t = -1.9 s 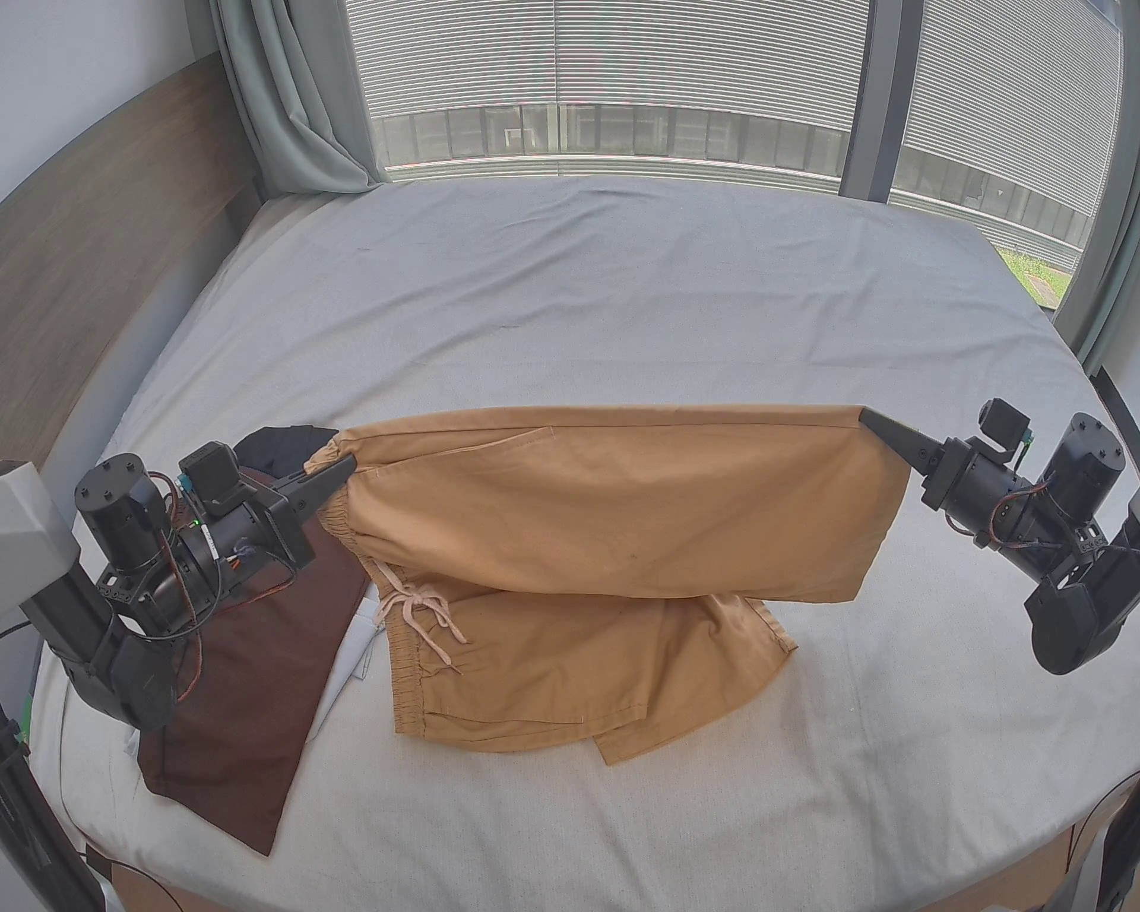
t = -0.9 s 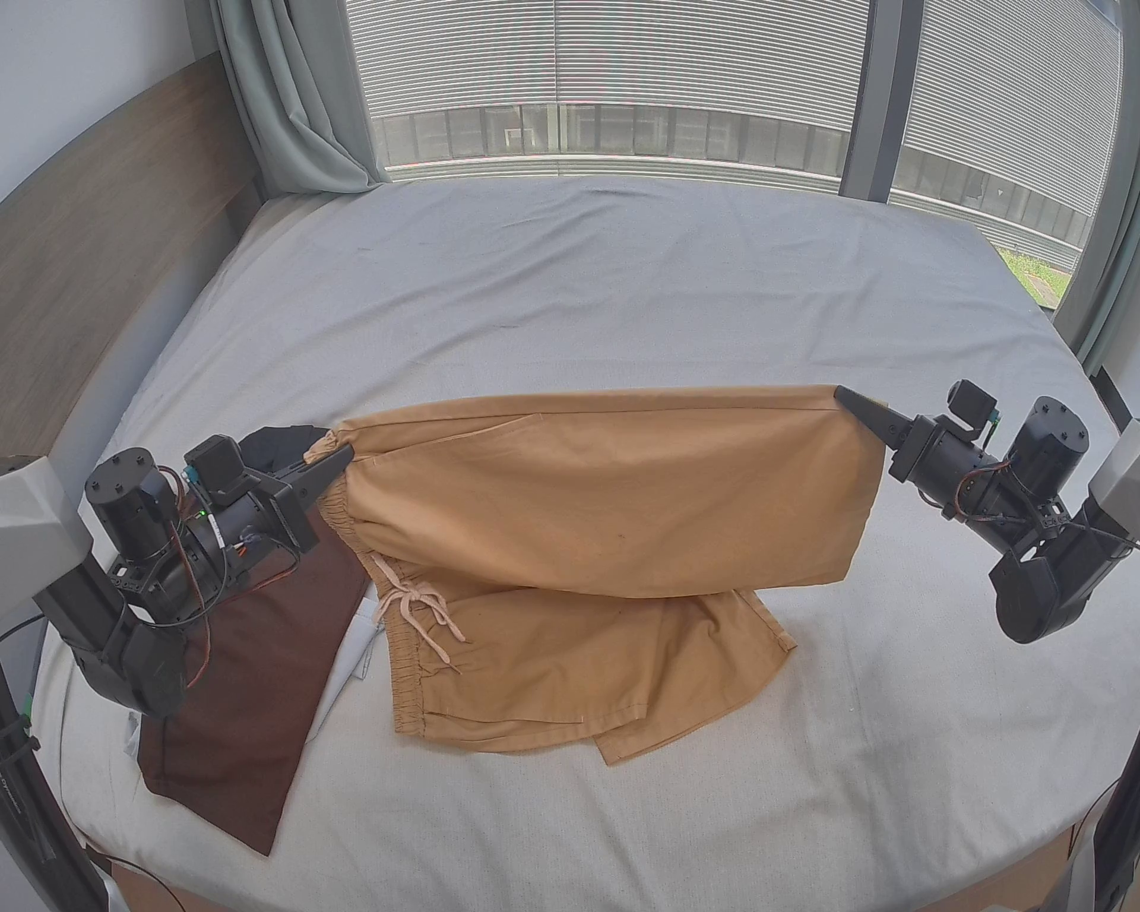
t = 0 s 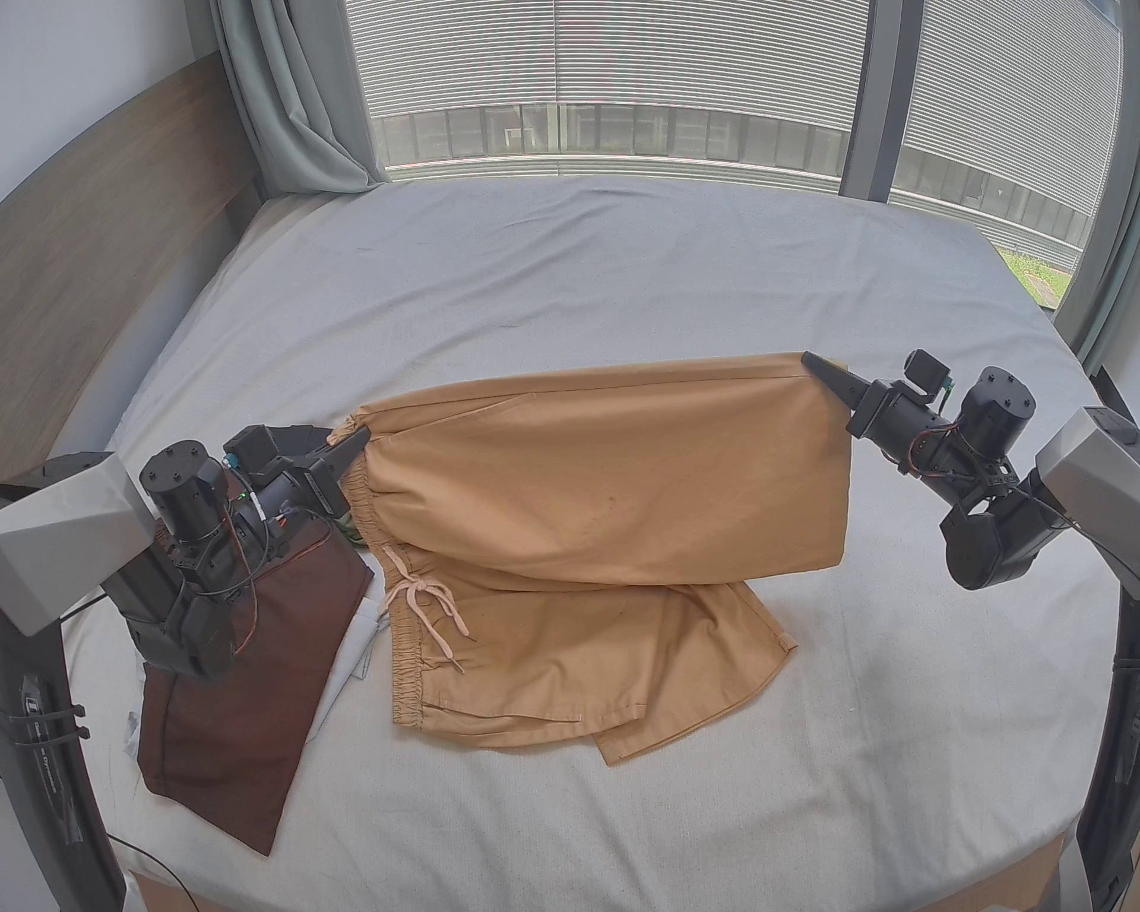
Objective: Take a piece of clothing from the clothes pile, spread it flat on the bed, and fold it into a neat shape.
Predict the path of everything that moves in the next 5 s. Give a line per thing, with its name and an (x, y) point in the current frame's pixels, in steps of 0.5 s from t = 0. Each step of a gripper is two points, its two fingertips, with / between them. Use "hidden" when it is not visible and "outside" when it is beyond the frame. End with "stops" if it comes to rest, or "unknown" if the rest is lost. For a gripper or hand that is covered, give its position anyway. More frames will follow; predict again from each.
tan drawstring shorts: (593, 545) (590, 547) (586, 543) (584, 543) (572, 570) stops
robot's left gripper: (361, 435)/(364, 435) (366, 426)/(369, 426) (371, 423)/(374, 422) (374, 423)/(378, 423) (358, 438)/(403, 422) (349, 469)/(396, 451) (330, 479)/(375, 461) (316, 471)/(358, 456) (307, 486)/(345, 483) (314, 518)/(357, 534) (323, 561)/(369, 587)
robot's right gripper: (809, 355)/(811, 355) (790, 355)/(791, 355) (772, 348)/(774, 348) (762, 347)/(764, 348) (737, 358)/(772, 365) (733, 382)/(768, 387) (741, 398)/(776, 400) (734, 425)/(770, 425) (754, 481)/(791, 475) (771, 505)/(809, 492) (775, 524)/(813, 512)

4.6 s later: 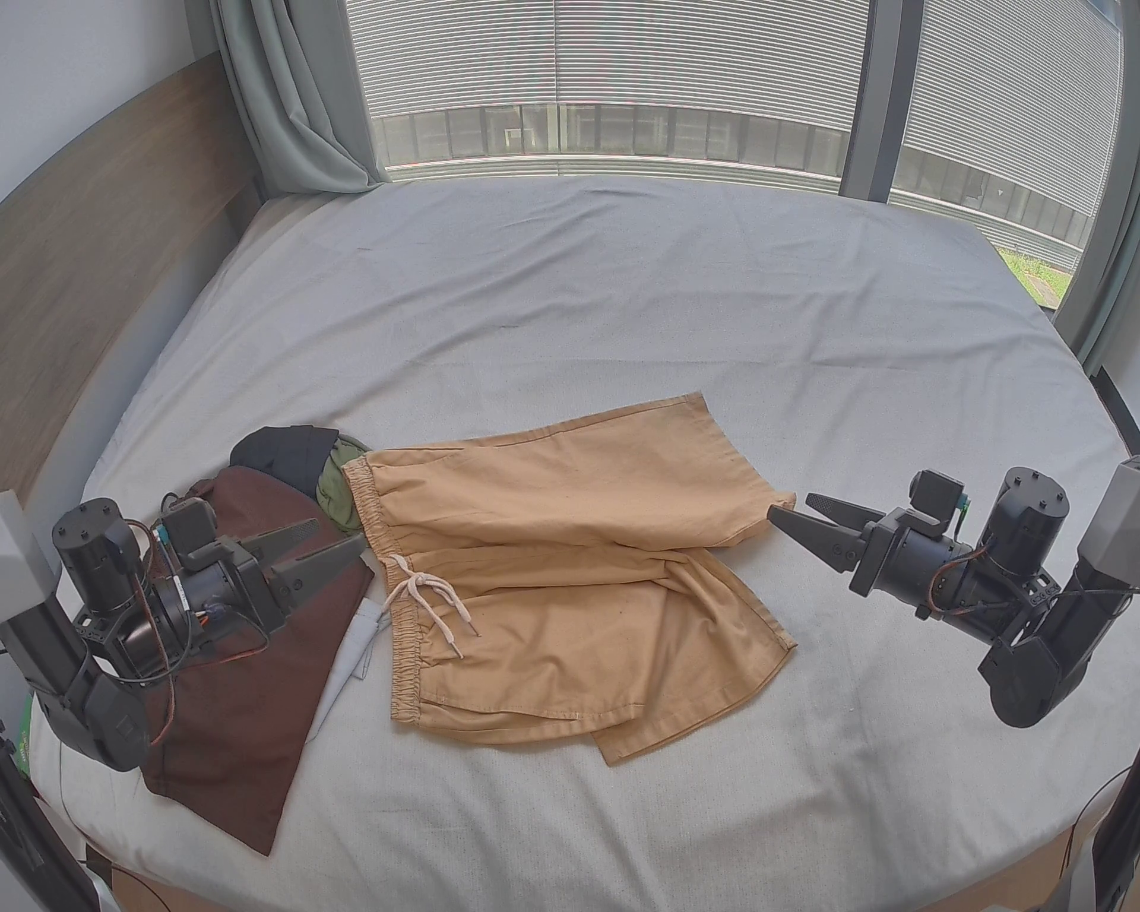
robot's left gripper: (316, 526)/(360, 544) (323, 574)/(369, 599) (325, 607)/(371, 631) (332, 633)/(381, 666) (336, 643)/(384, 675) stops
robot's right gripper: (772, 508)/(810, 496) (774, 530)/(812, 518) (767, 563)/(808, 548) (773, 592)/(814, 583) (766, 634)/(808, 628) (755, 647)/(797, 641) (768, 642)/(774, 641) (781, 592)/(784, 591) (793, 554)/(796, 554) (793, 533)/(795, 532) (771, 543)/(812, 538)

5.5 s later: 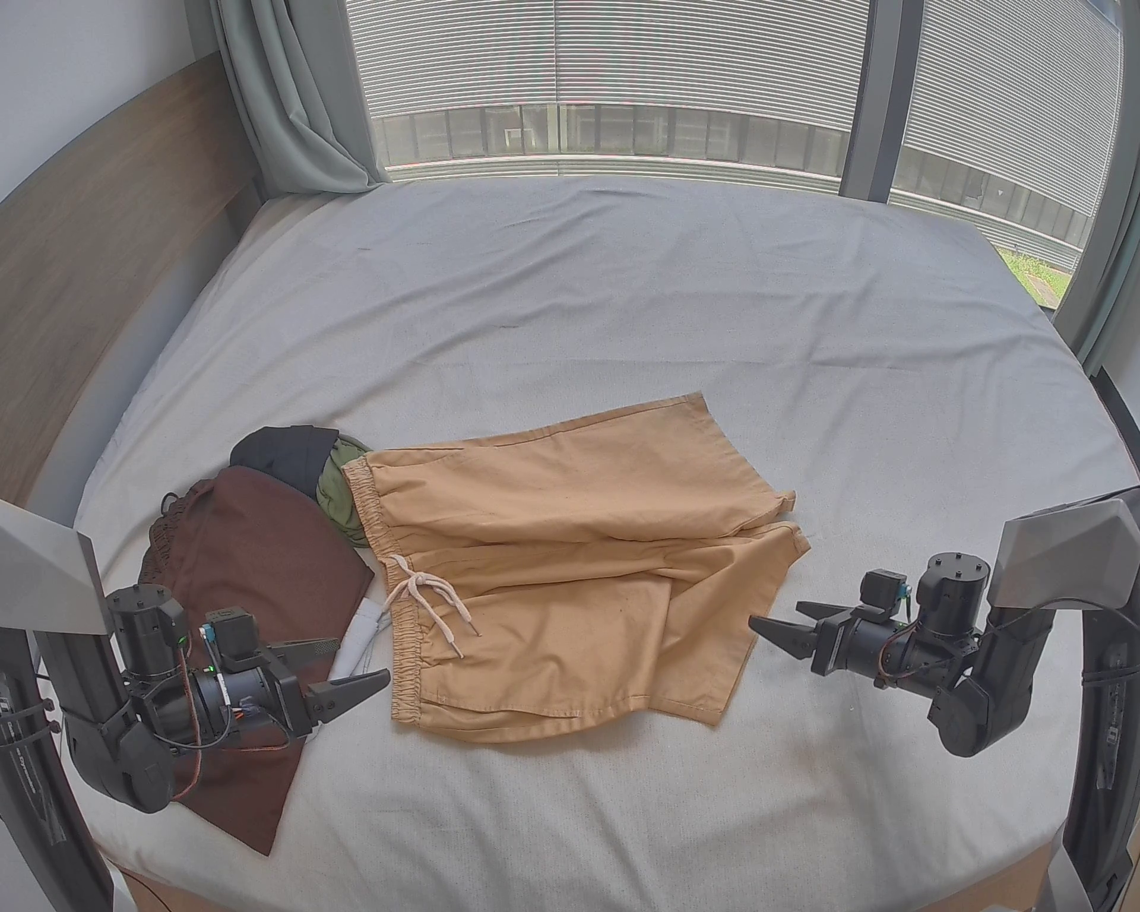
robot's left gripper: (339, 645)/(386, 677) (338, 646)/(386, 678) (339, 647)/(387, 679) (340, 648)/(387, 680) (340, 647)/(387, 678) (340, 647)/(387, 679) (345, 650)/(391, 681) (361, 669)/(406, 696) (383, 697)/(429, 720) (392, 705)/(442, 719) (420, 704)/(435, 706)
robot's right gripper: (753, 615)/(800, 602) (732, 665)/(780, 646) (711, 695)/(759, 678) (695, 707)/(744, 693) (671, 704)/(720, 697) (695, 702)/(699, 701) (725, 699)/(728, 698) (738, 699)/(741, 698) stops

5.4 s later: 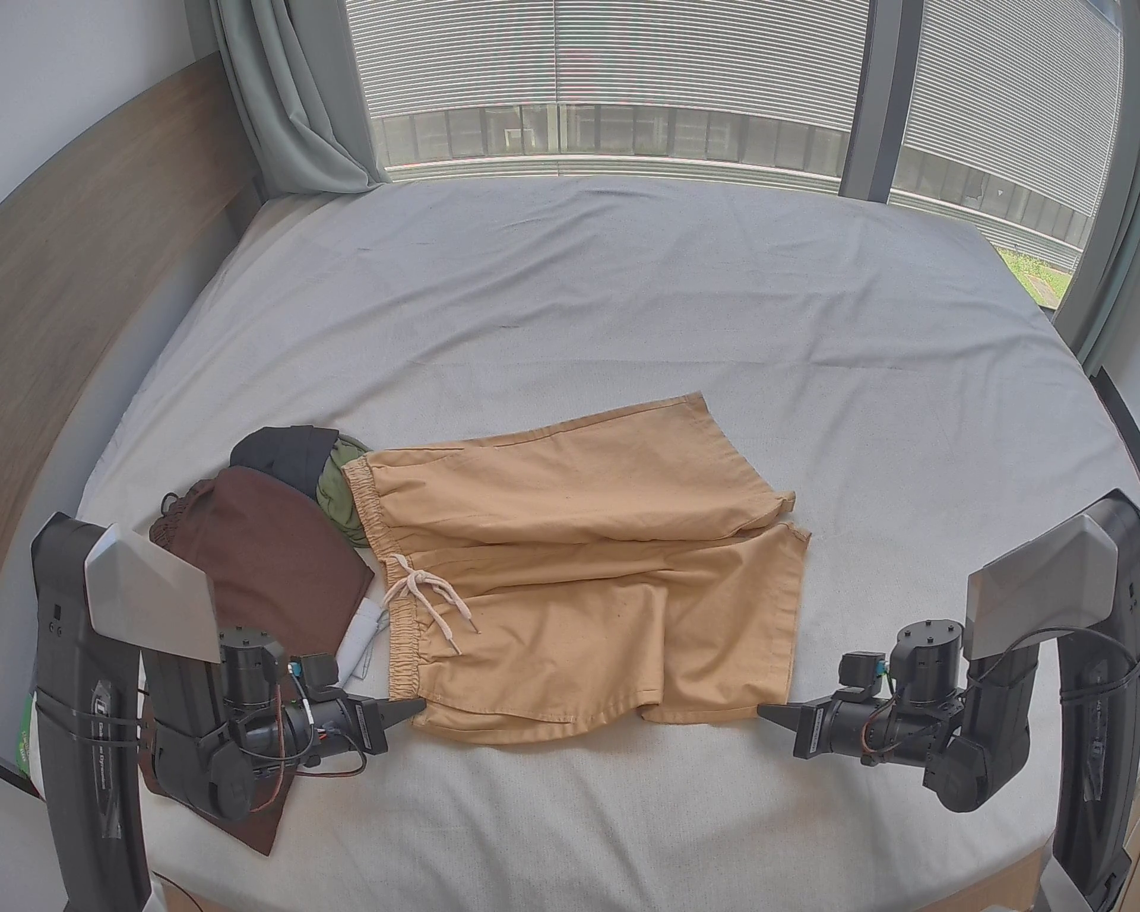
tan drawstring shorts: (586, 574) (588, 587) (590, 600) (590, 607) (590, 609) (589, 612) (587, 620) (585, 621) (586, 607) (587, 600) (588, 591)
robot's left gripper: (419, 704)/(423, 705) (394, 711)/(398, 712) (377, 733)/(381, 733) (373, 747)/(377, 748) (373, 749)/(377, 750) (370, 752)/(374, 753) (368, 773)/(372, 775) (369, 760)/(373, 762) (373, 715)/(377, 717) (377, 689)/(381, 691) (375, 666)/(378, 667)
robot's right gripper: (760, 705)/(763, 705) (794, 713)/(797, 713) (807, 730)/(810, 729) (813, 743)/(816, 742) (812, 746)/(815, 744) (815, 753)/(818, 752) (819, 761)/(822, 759) (814, 743)/(817, 741) (814, 700)/(816, 699) (820, 681)/(823, 679) (826, 664)/(828, 662)

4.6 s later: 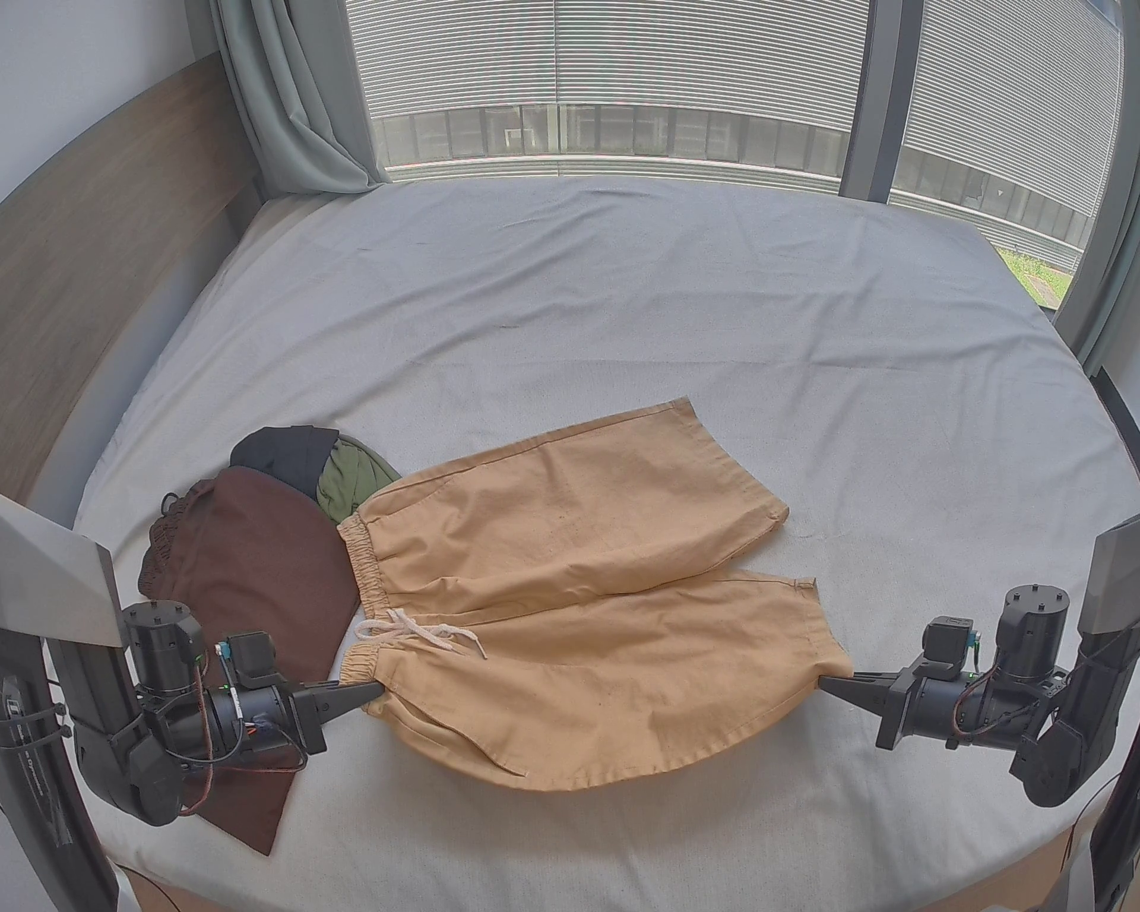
tan drawstring shorts: (588, 598) (588, 590) (588, 577) (579, 552) (578, 541) (578, 531) (582, 523) (583, 517) stops
robot's left gripper: (377, 687)/(381, 688) (374, 661)/(378, 662) (371, 641)/(374, 642) (359, 597)/(363, 598) (355, 573)/(359, 573) (349, 560)/(353, 559) (345, 540)/(349, 539) (352, 537)/(356, 535) (350, 536)/(354, 534) (353, 534)/(357, 532) (353, 527)/(357, 525)
robot's right gripper: (821, 678)/(824, 676) (826, 662)/(829, 660) (832, 650)/(835, 648) (836, 604)/(839, 602) (829, 536)/(831, 535) (806, 478)/(809, 478) (790, 412)/(793, 412) (774, 386)/(776, 386) (754, 371)/(756, 372) (737, 376)/(739, 376) (724, 391)/(726, 391)

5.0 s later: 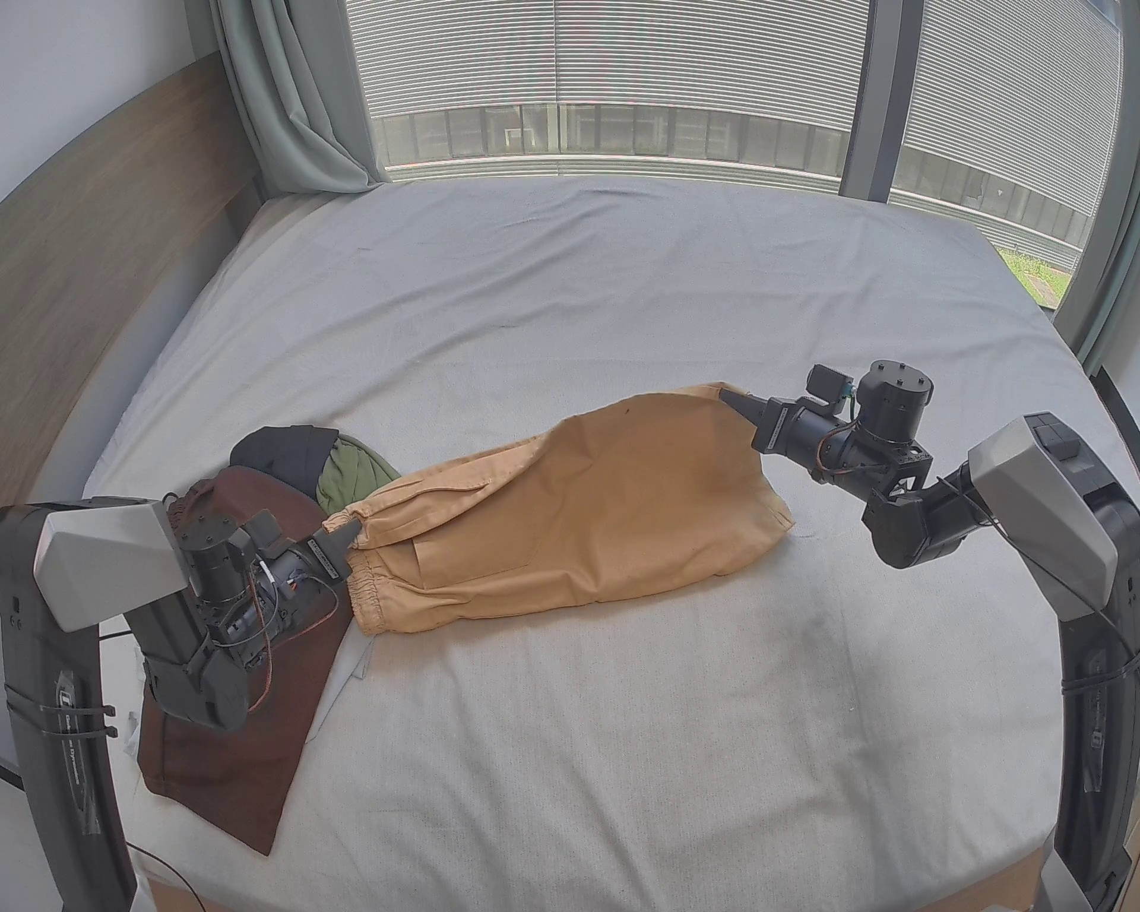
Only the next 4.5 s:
robot's left gripper: (353, 527)/(357, 525) (332, 533)/(378, 508) (332, 533)/(380, 507) (326, 520)/(374, 494) (335, 513)/(381, 481) (341, 512)/(383, 477) (343, 520)/(386, 486) (344, 525)/(389, 493) stops
robot's right gripper: (724, 391)/(726, 391) (697, 402)/(741, 406) (692, 447)/(739, 449) (714, 481)/(755, 486) (726, 476)/(767, 482) (715, 492)/(757, 497) (692, 531)/(735, 535) (677, 557)/(724, 562) (668, 562)/(717, 571) (637, 557)/(684, 569)

